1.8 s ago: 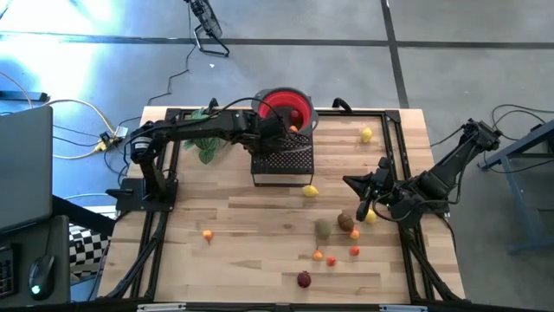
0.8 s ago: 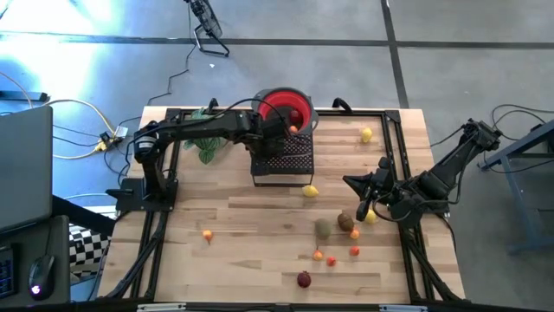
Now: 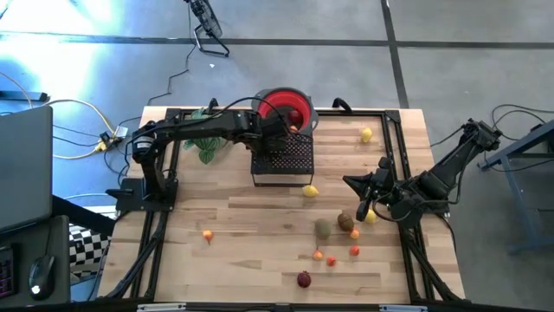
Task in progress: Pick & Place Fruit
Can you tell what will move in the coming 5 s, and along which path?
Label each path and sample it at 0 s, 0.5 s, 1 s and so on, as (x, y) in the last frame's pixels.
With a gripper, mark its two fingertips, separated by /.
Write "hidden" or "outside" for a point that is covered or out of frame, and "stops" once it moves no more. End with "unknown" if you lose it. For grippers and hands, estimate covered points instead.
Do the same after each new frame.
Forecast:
robot's left gripper: (269, 149)/(269, 157) (265, 147)/(267, 155) (276, 171)/(276, 175) (281, 183)/(281, 184) (288, 191)/(288, 192) (260, 197)/(260, 197) (259, 198)/(259, 198) (230, 178)/(230, 178) (220, 166)/(220, 166) (222, 170)/(222, 170) (219, 174)/(219, 174)
robot's right gripper: (343, 178)/(343, 178) (343, 178)/(343, 178) (341, 183)/(341, 183) (340, 188)/(340, 187) (340, 188)/(340, 188) (342, 179)/(342, 179) (343, 172)/(343, 172) (335, 180)/(335, 180) (333, 166)/(333, 165) (331, 142)/(331, 142) (324, 114)/(324, 114)

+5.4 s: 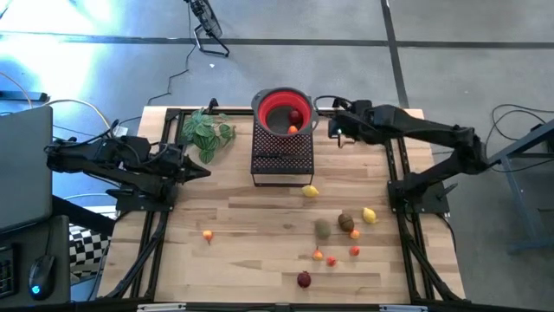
yellow lemon: hidden hidden (366, 134) (366, 134) (366, 134) (366, 134) (366, 134) (365, 133) (364, 130) (361, 129) (357, 127)
robot's right gripper: (352, 126)/(352, 126) (366, 115)/(366, 115) (366, 117)/(366, 117) (361, 118)/(361, 118) (364, 125)/(371, 126) (365, 125)/(375, 127) (363, 134)/(373, 136) (362, 130)/(371, 133) (360, 126)/(369, 129) (357, 127)/(368, 130) (353, 127)/(363, 129)

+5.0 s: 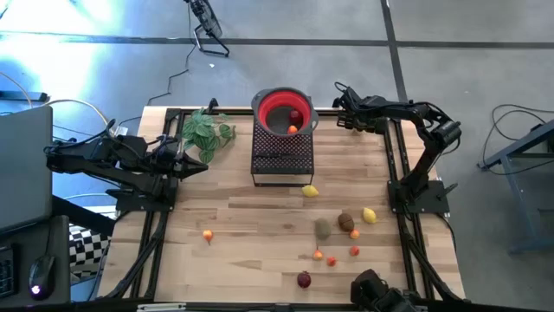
yellow lemon: (357, 127) (348, 131) (342, 134) (341, 134) (340, 133) hidden (334, 85) (325, 88) (302, 88) (286, 97) (276, 106)
robot's right gripper: (353, 127)/(363, 129) (340, 135)/(350, 134) (332, 138)/(342, 137) (332, 137)/(341, 136) (331, 136)/(340, 135) (333, 120)/(342, 119) (330, 92)/(337, 91) (317, 90)/(323, 87) (297, 92)/(303, 86) (275, 100)/(282, 93) (272, 113)/(279, 106)

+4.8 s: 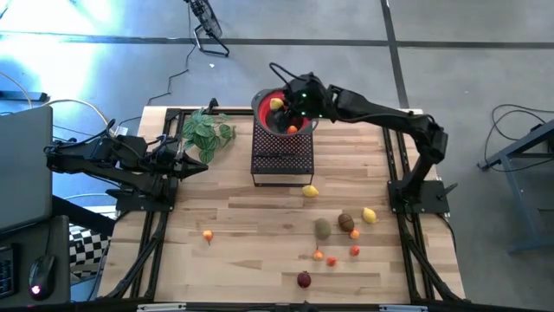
yellow lemon: (276, 104) (277, 110) stops
robot's right gripper: (273, 110)/(280, 103) (275, 116)/(281, 108) (276, 119)/(282, 110) (276, 122)/(281, 112) (276, 124)/(281, 115) (273, 123)/(278, 113) (272, 118)/(279, 105) (282, 107)/(289, 93) (307, 135)/(313, 122) (320, 167)/(328, 158) (318, 195)/(329, 189)

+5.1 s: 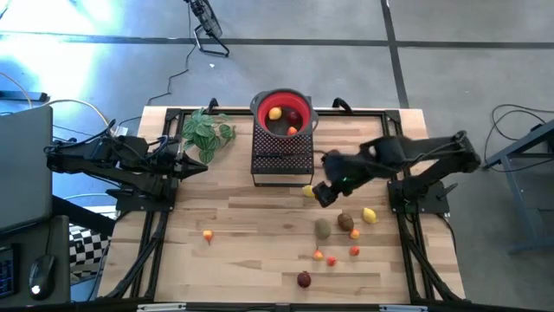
robot's right gripper: (317, 199)/(327, 193) (322, 220)/(334, 213) (316, 224)/(328, 216) (323, 234)/(336, 228) (321, 236)/(334, 229) (315, 234)/(325, 227) (320, 228)/(330, 223) (316, 231)/(331, 223) (314, 230)/(327, 223) (315, 231)/(327, 224) (315, 235)/(326, 227)

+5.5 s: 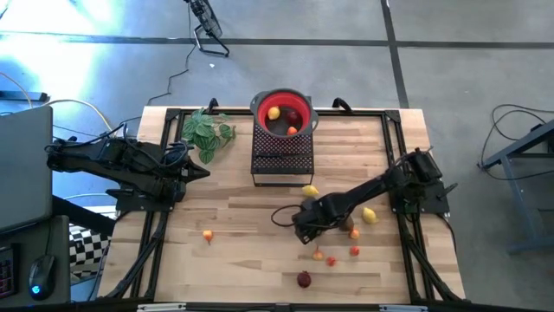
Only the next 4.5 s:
green-brown kiwi: hidden (272, 223) (260, 216) (240, 205) (235, 185) (243, 157) (253, 134) (265, 119) (275, 107) (275, 107)
robot's left gripper: (210, 174)/(210, 174) (210, 174)/(210, 174) (210, 174)/(210, 174) (209, 174)/(209, 174) (208, 175)/(208, 175) (209, 168)/(209, 168) (207, 156)/(207, 156) (198, 133)/(198, 133) stops
robot's right gripper: (309, 231)/(319, 223) (277, 231)/(285, 224) (251, 225)/(255, 220) (233, 216)/(233, 208) (231, 193)/(233, 183) (239, 168)/(243, 158) (247, 127)/(255, 119) (263, 111)/(271, 104) (270, 113)/(279, 105) (268, 114)/(277, 105)

